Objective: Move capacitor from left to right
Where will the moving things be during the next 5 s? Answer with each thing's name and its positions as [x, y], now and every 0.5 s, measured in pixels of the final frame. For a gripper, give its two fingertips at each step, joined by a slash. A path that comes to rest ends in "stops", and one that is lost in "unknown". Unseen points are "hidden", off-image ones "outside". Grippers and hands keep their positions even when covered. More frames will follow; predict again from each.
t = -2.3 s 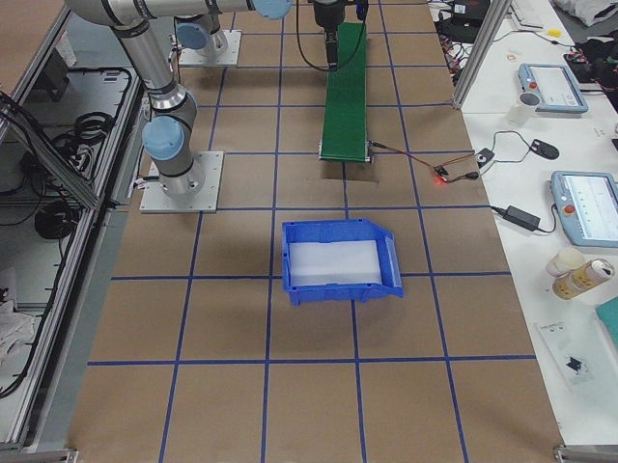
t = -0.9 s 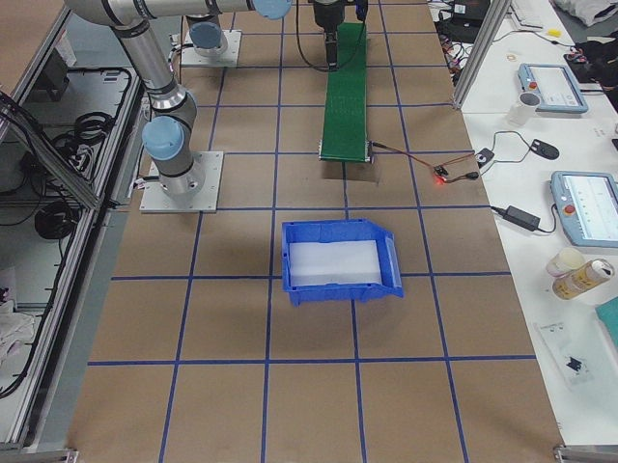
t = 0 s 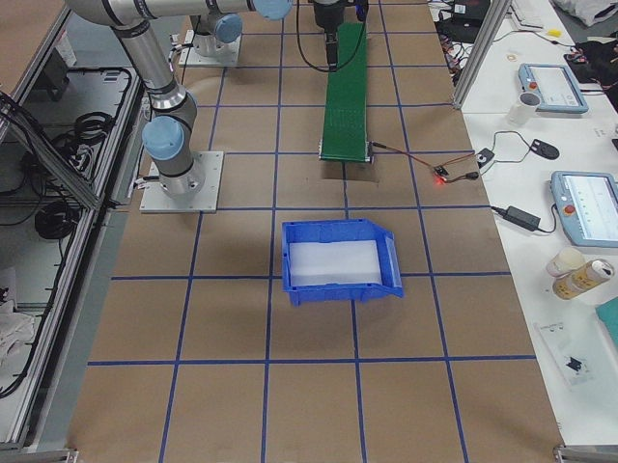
robot's left gripper: outside outside outside outside/[319, 2] outside/[315, 7] [311, 3]/[313, 7] [311, 2]/[312, 5] outside/[313, 1] outside outside [338, 5]/[337, 9]

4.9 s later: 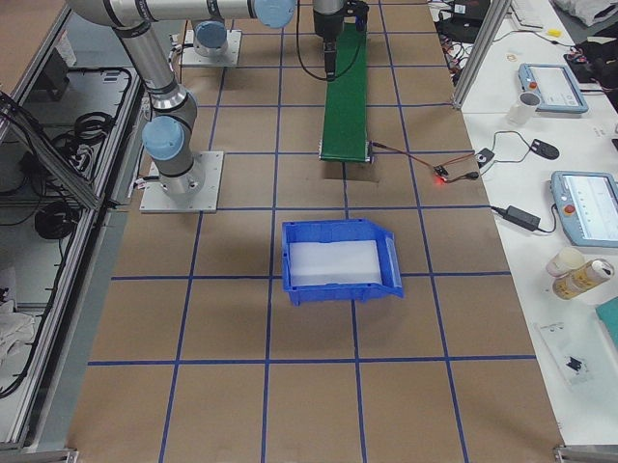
robot's left gripper: [336, 2]/[335, 6] [346, 17]/[345, 21] [352, 28]/[351, 32] [352, 27]/[351, 31] [352, 22]/[352, 31] [342, 8]/[343, 19] outside/[330, 4] outside outside stops
robot's right gripper: [332, 62]/[331, 81] [331, 62]/[331, 82] [328, 77]/[328, 96] [331, 88]/[332, 108] [338, 88]/[342, 110] [349, 96]/[354, 118] [354, 100]/[357, 124] [355, 110]/[356, 133] [351, 118]/[351, 141] stops

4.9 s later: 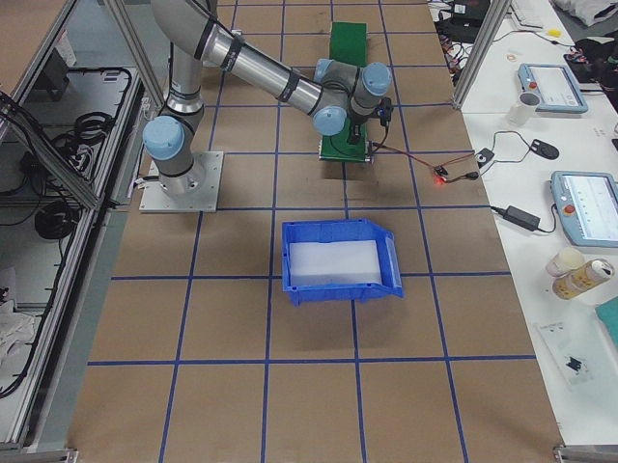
small dark capacitor: hidden hidden [351, 139] [351, 136] [350, 131] [349, 126] [350, 126] [352, 128] [354, 131] [356, 160] [349, 210]
robot's right gripper: [350, 118]/[349, 141] [349, 118]/[348, 142] [349, 117]/[347, 140] [349, 116]/[347, 139] [348, 114]/[346, 136] [348, 105]/[344, 127] [351, 108]/[348, 129] [347, 126]/[347, 135] [351, 128]/[352, 135] [351, 150]/[354, 158] [343, 211]/[348, 220]

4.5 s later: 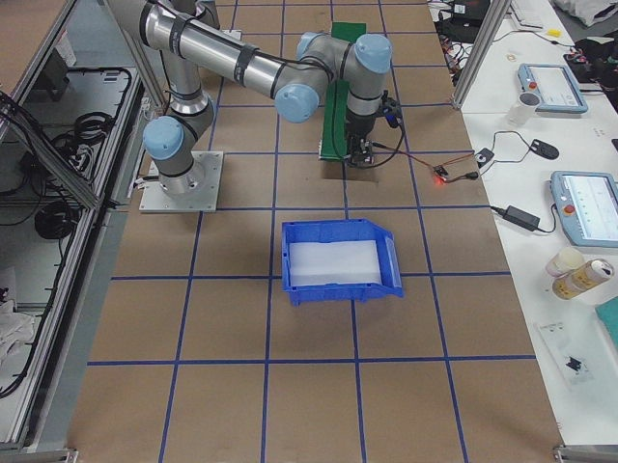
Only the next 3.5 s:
small dark capacitor: [356, 162] [348, 214] [342, 252] [344, 257] stops
robot's right gripper: [350, 154]/[353, 162] [343, 216]/[348, 225] [334, 250]/[339, 260] [338, 254]/[342, 264] [338, 258]/[343, 267] [334, 229]/[349, 255] [333, 173]/[347, 199] [335, 91]/[345, 112]

